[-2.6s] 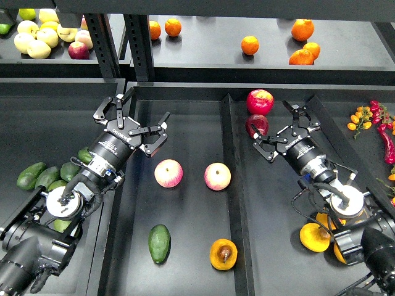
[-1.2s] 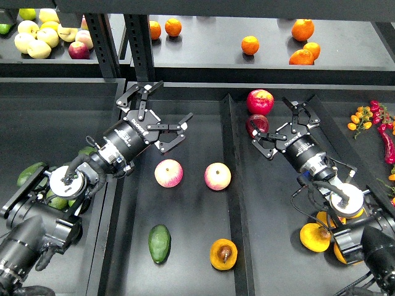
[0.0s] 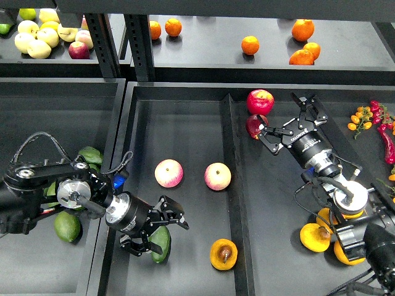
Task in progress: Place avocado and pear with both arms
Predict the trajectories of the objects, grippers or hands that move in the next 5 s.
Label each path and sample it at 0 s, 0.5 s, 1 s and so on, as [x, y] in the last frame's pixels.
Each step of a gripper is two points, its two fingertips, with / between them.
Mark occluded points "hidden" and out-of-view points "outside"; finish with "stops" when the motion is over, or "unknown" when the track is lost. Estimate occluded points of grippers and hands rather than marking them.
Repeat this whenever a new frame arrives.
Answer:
dark green oblong avocado: [159, 244] [159, 244] [159, 244] [156, 245] [157, 240] [137, 220] [76, 195] [77, 203] [81, 211] stops
round green avocado: [67, 226] [67, 226] [67, 226] [67, 226] [67, 226] [67, 226] [67, 226] [65, 227] [59, 230] [51, 235] [50, 236]
robot's left gripper: [180, 231]/[155, 251] [163, 236]/[137, 252] [167, 235]/[141, 251] [161, 243]/[137, 257] [158, 243]/[143, 251] [157, 213]/[143, 220] [86, 194]/[72, 205] [82, 200]/[61, 217] [90, 177]/[67, 200] [122, 116]/[116, 148] [160, 80]/[182, 115]
robot's right gripper: [296, 100]/[265, 119] [297, 103]/[266, 121] [297, 104]/[266, 122] [297, 104]/[266, 122] [297, 103]/[266, 122] [297, 105]/[266, 123] [296, 108]/[266, 126] [296, 106]/[265, 125] [296, 107]/[265, 125] [294, 106]/[264, 124] [289, 108]/[260, 128]

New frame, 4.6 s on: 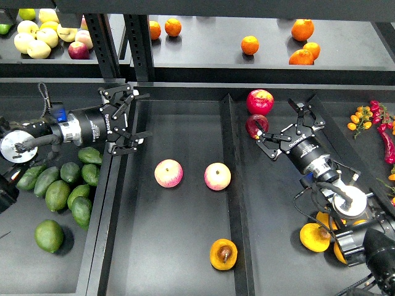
yellow pear with brown top: [223, 255] [223, 255] [223, 255] [223, 255] [223, 255] [223, 255] [223, 255] [223, 255] [223, 255] [223, 252] [221, 237]
robot's left gripper: [136, 106]/[134, 140] [149, 84]/[173, 116] [110, 104]/[141, 126] [110, 107]/[141, 129] stops
robot's right gripper: [294, 106]/[263, 125] [287, 109]/[258, 129] [269, 117]/[244, 140] [242, 104]/[239, 140] [241, 155]/[254, 186] [233, 182]/[254, 206] [226, 214]/[248, 239] [225, 225]/[246, 251] [228, 235]/[245, 255] [227, 246]/[240, 261] [226, 248]/[227, 249]

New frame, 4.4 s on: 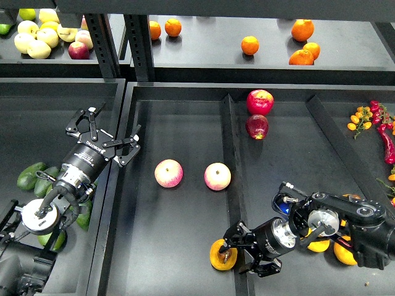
yellow pear with brown top: [223, 255] [221, 239] [220, 224] [228, 210] [266, 206] [281, 224] [281, 232] [278, 234] stops
robot's left gripper: [110, 109]/[141, 131] [110, 109]/[141, 131] [110, 109]/[141, 131] [111, 110]/[142, 132] [112, 110]/[143, 132] [113, 110]/[143, 133] [113, 111]/[143, 133] [113, 108]/[144, 130] [114, 104]/[145, 127] [115, 91]/[147, 115] [118, 89]/[150, 112]
robot's right gripper: [227, 243]/[242, 261] [226, 249]/[228, 252] [223, 234]/[224, 235] [233, 198]/[234, 199] [276, 203]/[276, 204] [283, 219]/[284, 221] [283, 221]/[288, 231] [278, 163]/[286, 195] [315, 92]/[302, 125] [292, 110]/[269, 136] [292, 109]/[262, 126]

